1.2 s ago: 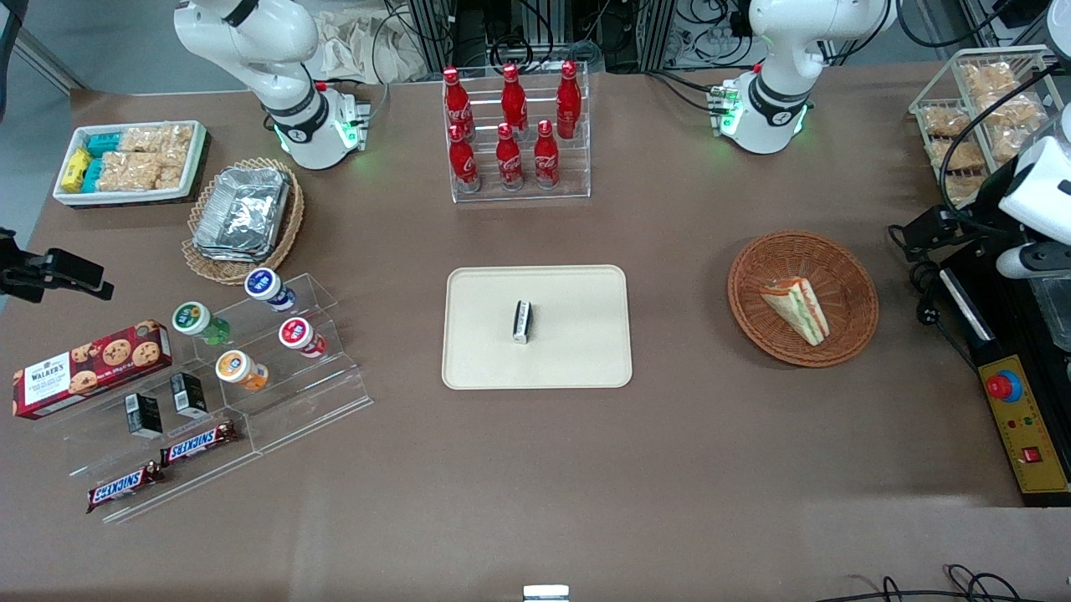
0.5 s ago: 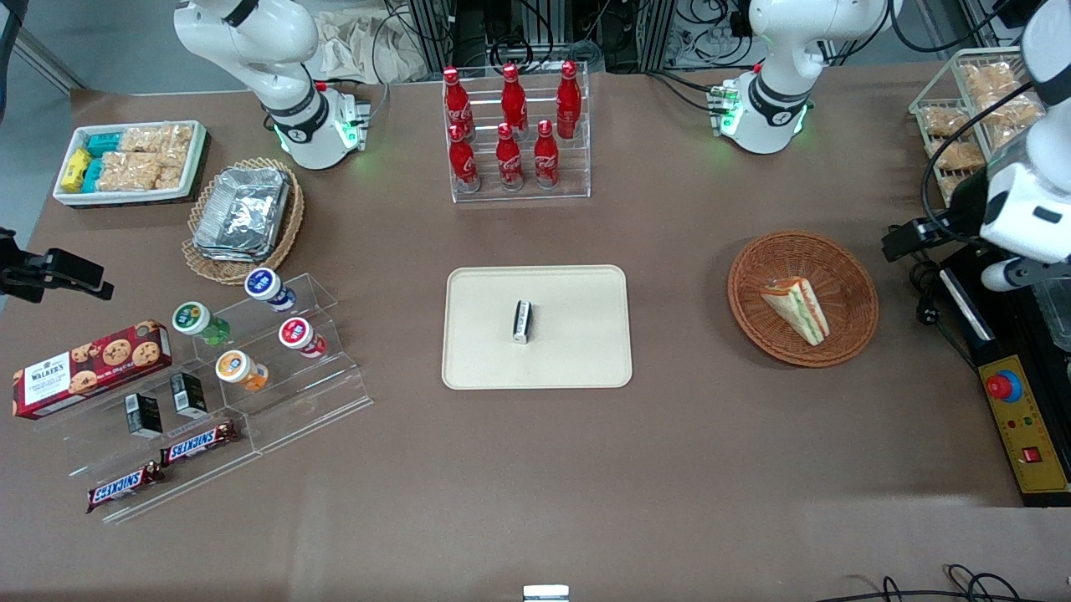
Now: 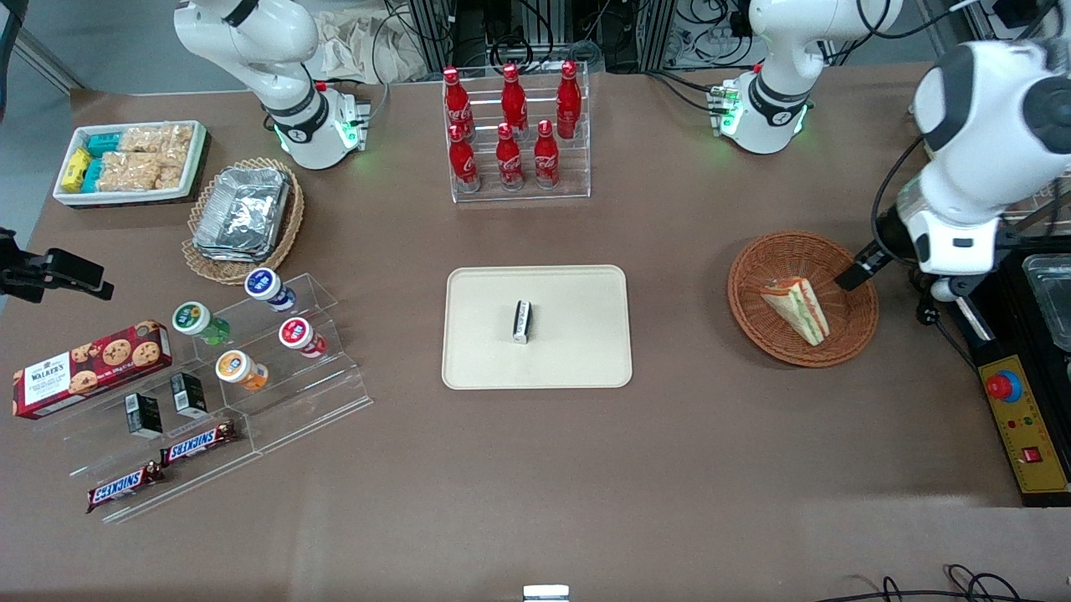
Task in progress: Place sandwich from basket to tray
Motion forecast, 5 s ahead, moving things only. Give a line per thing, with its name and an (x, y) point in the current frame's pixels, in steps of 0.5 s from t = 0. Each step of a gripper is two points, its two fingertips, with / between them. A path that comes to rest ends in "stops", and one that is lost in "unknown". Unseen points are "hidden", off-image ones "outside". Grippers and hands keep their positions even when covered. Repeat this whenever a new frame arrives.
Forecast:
triangular sandwich: (798, 309) (798, 309) (798, 309) (800, 309) (826, 290) (819, 251) (703, 258) (639, 309) (615, 326) (604, 329) (602, 329)
gripper: (843, 285)/(879, 250) (804, 299)/(828, 265) (784, 310)/(807, 278) (786, 309)/(798, 294) (821, 282)/(831, 272) (809, 230)/(823, 224) (692, 230)/(707, 228) (625, 286)/(638, 284) (605, 311)/(616, 309) (598, 316)/(611, 314) (579, 327)/(620, 319)

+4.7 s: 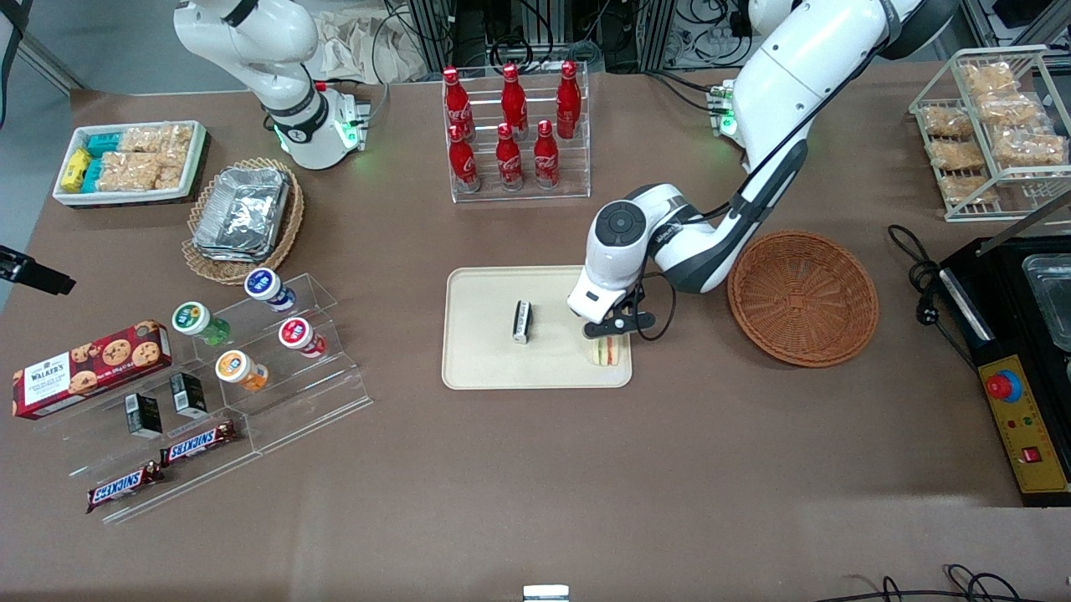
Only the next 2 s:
gripper: (593, 318)/(614, 315) (580, 335)/(624, 325) (622, 351)/(671, 329) (706, 319)/(760, 294) (858, 252)/(927, 243)

